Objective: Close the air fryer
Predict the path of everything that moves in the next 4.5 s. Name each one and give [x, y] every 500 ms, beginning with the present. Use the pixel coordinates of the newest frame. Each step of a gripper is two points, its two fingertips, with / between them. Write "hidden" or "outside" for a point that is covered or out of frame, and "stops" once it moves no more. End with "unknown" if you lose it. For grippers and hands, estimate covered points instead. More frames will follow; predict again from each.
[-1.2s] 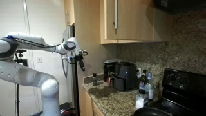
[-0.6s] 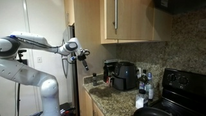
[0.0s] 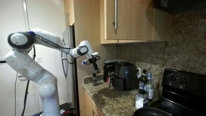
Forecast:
gripper: [99, 73]/[98, 70] [100, 73]/[99, 72] [105, 74]/[102, 72] [105, 74]/[102, 73] [109, 78]/[105, 76] [111, 79]/[107, 77] [113, 83]/[110, 81] [116, 81]/[113, 79] [117, 81]/[114, 80] [115, 82]/[113, 81]

